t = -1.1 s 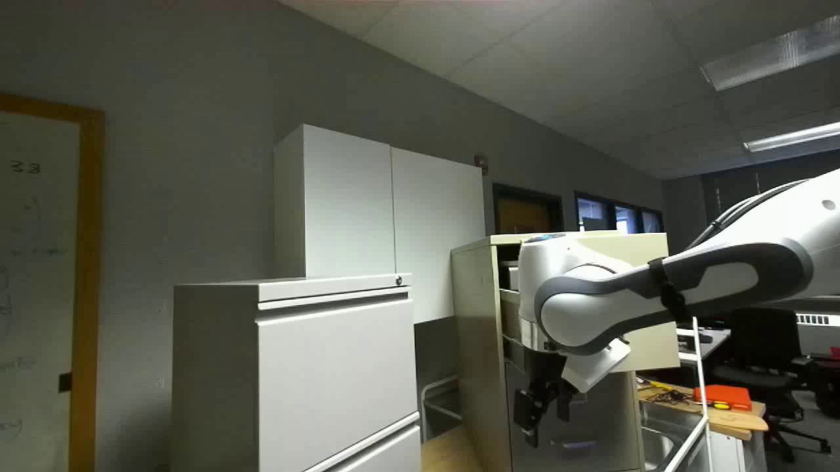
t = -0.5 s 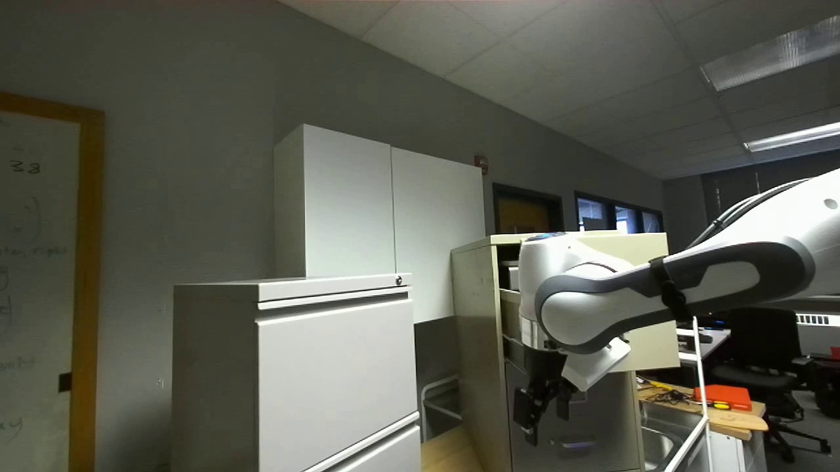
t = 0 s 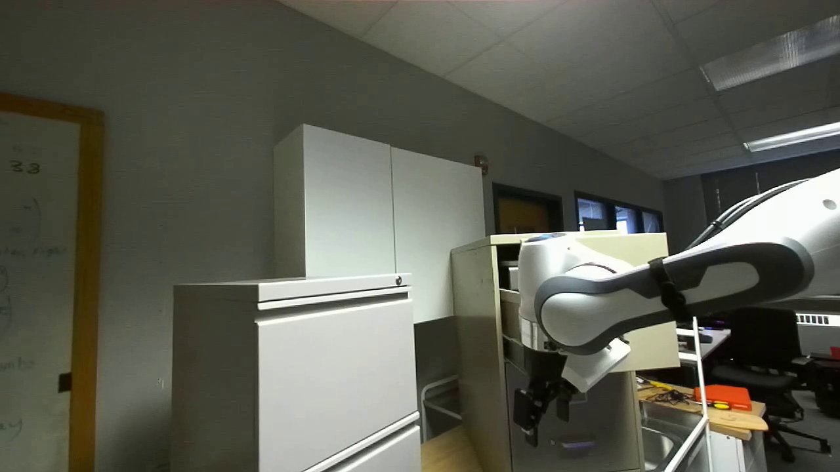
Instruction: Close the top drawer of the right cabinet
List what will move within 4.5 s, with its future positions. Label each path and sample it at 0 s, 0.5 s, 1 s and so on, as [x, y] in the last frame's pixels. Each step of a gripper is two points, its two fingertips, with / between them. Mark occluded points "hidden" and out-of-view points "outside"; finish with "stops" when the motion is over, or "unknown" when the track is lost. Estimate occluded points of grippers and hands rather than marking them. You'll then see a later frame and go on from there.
beige cabinet drawer: [589, 304] [589, 304] [589, 304] [589, 304] [589, 304] [588, 304] [582, 303] [575, 301] stops
gripper: [563, 417]/[535, 439] [557, 402]/[530, 427] [551, 383]/[528, 403] [556, 353]/[551, 356] [564, 319]/[563, 320] [560, 305]/[560, 305] [553, 304]/[553, 304] [542, 302]/[542, 302] [538, 301]/[537, 302] [534, 301]/[534, 301]

